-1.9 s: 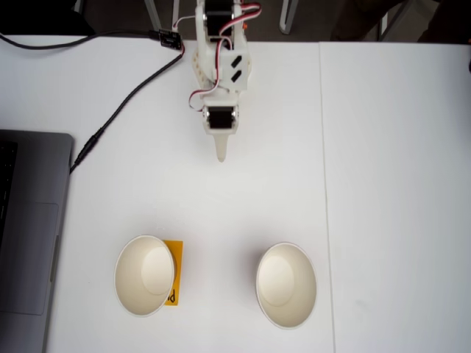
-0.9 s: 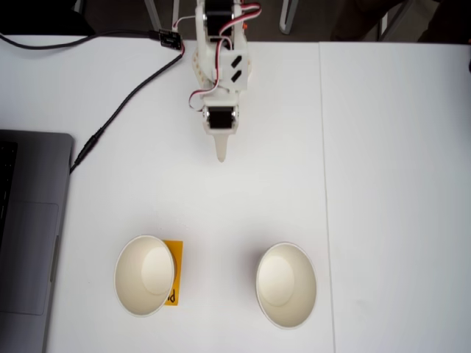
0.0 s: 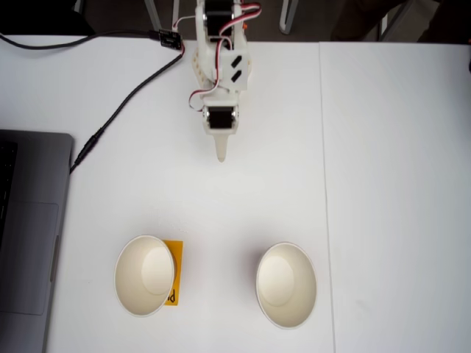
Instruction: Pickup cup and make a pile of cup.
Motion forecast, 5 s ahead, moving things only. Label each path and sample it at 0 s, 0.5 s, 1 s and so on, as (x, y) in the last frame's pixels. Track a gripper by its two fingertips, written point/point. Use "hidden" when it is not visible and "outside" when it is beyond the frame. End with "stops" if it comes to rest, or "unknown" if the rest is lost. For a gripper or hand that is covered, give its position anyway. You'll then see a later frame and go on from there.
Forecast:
white robot gripper: (222, 161)/(222, 158) (222, 161)/(222, 158) (222, 161)/(222, 158) (222, 161)/(222, 158) (222, 163)/(222, 160) (196, 199)/(200, 182) (163, 242)/(174, 209) (141, 274)/(155, 229) (133, 275)/(149, 231) (126, 273)/(144, 228) (131, 270)/(147, 224)

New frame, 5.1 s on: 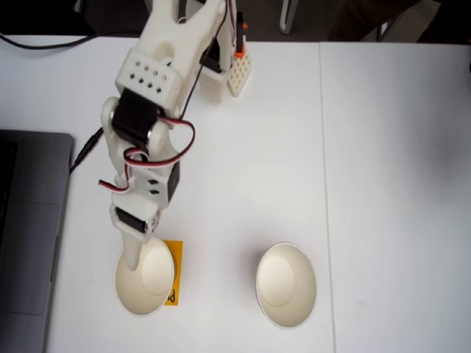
paper cup with yellow note: (146, 275) (146, 275) (146, 275) (146, 275) (148, 273) (150, 271) (147, 271) (141, 273) (134, 274) (156, 272) (216, 244)
white robot gripper: (132, 269)/(148, 224) (141, 285)/(154, 236) (144, 290)/(155, 240) (147, 287)/(156, 240) (151, 273)/(157, 241) (154, 257)/(157, 242) (152, 249)/(154, 242) (147, 248)/(148, 241) (141, 246)/(143, 241) (165, 234)/(166, 230) (217, 205)/(217, 201)

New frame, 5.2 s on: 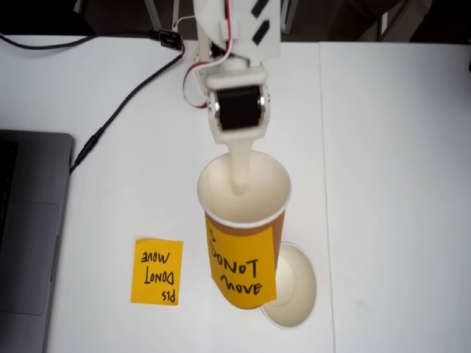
paper cup with yellow note: (244, 229) (292, 211) (309, 236) (310, 249) (303, 260) (282, 259) (288, 249) (298, 249) (299, 256) (301, 264) (293, 263)
white robot gripper: (240, 191)/(240, 187) (278, 178)/(277, 174) (291, 201)/(290, 197) (291, 215)/(290, 210) (285, 226)/(284, 221) (269, 225)/(268, 221) (273, 217)/(272, 212) (283, 218)/(281, 213) (284, 226)/(283, 222) (287, 235)/(286, 231) (281, 235)/(279, 231)

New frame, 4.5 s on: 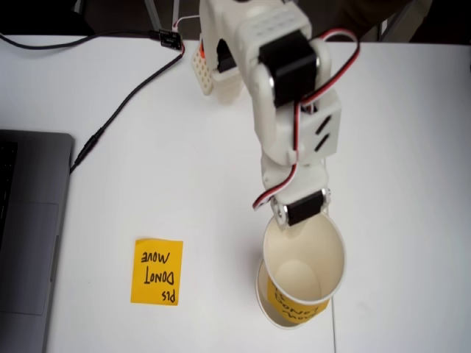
paper cup with yellow note: (301, 264) (293, 263) (286, 263) (282, 262) (292, 259) (301, 269) (302, 271) (301, 270) (298, 265) (293, 256) (291, 252)
plain paper cup: (286, 285) (279, 283) (273, 280) (270, 279) (278, 279) (283, 285) (283, 285) (283, 285) (280, 282) (275, 272) (273, 268)
white robot gripper: (287, 235)/(286, 231) (281, 235)/(279, 231) (274, 235)/(273, 231) (271, 235)/(270, 230) (281, 231)/(280, 227) (294, 245)/(285, 229) (298, 250)/(285, 229) (294, 247)/(282, 226) (289, 240)/(281, 224) (286, 229)/(282, 222) (285, 225)/(283, 221)

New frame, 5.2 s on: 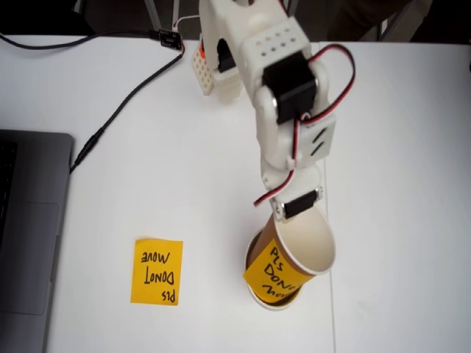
paper cup with yellow note: (291, 252) (300, 271) stops
plain paper cup: (274, 268) (283, 290) stops
white robot gripper: (285, 225)/(283, 221) (291, 239)/(282, 222) (300, 261)/(282, 222) (300, 252)/(280, 207) (292, 239)/(273, 195) (252, 213)/(245, 198) (228, 183)/(228, 184) (227, 163)/(227, 160) (227, 169)/(227, 166) (225, 176)/(225, 174) (220, 174)/(220, 173)

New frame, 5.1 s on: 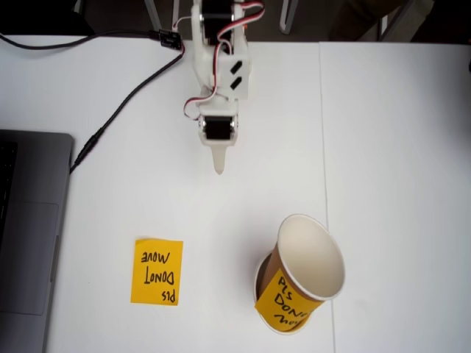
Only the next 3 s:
white robot gripper: (219, 173)/(219, 172) (219, 171)/(219, 170) (219, 171)/(219, 169) (219, 165)/(219, 163) stops

